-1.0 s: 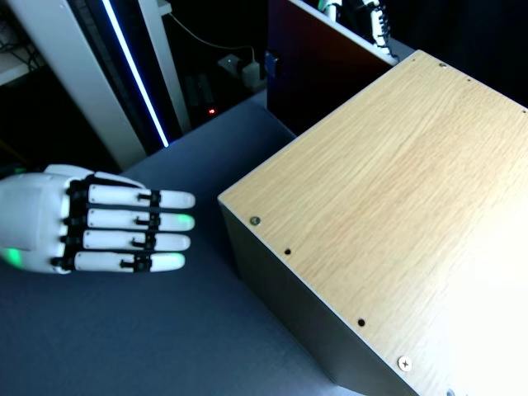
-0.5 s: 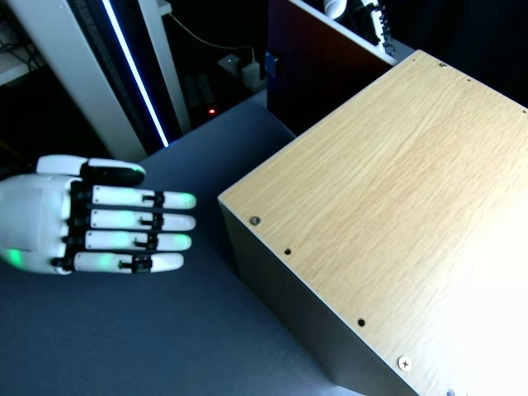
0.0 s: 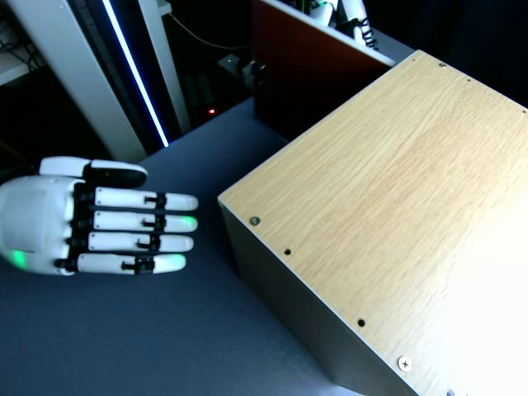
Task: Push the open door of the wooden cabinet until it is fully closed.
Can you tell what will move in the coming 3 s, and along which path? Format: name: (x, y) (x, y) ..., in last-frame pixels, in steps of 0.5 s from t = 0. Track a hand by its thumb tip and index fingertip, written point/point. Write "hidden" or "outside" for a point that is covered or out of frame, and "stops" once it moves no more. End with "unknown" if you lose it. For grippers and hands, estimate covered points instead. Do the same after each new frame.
red-brown cabinet door: (313, 87) (288, 115) (285, 130) (285, 136) (289, 150) (293, 160) (299, 167)
left robot hand: (148, 174)/(198, 203) (146, 172)/(197, 202) (147, 172)/(197, 203) (145, 169)/(197, 204) (142, 160)/(198, 203) (144, 161)/(197, 206) (144, 169)/(197, 207)
right robot hand: (316, 29)/(363, 74) (293, 52)/(334, 89) (280, 60)/(316, 103) (264, 71)/(293, 114) (257, 78)/(276, 125) (251, 86)/(264, 138) (260, 89)/(271, 147)

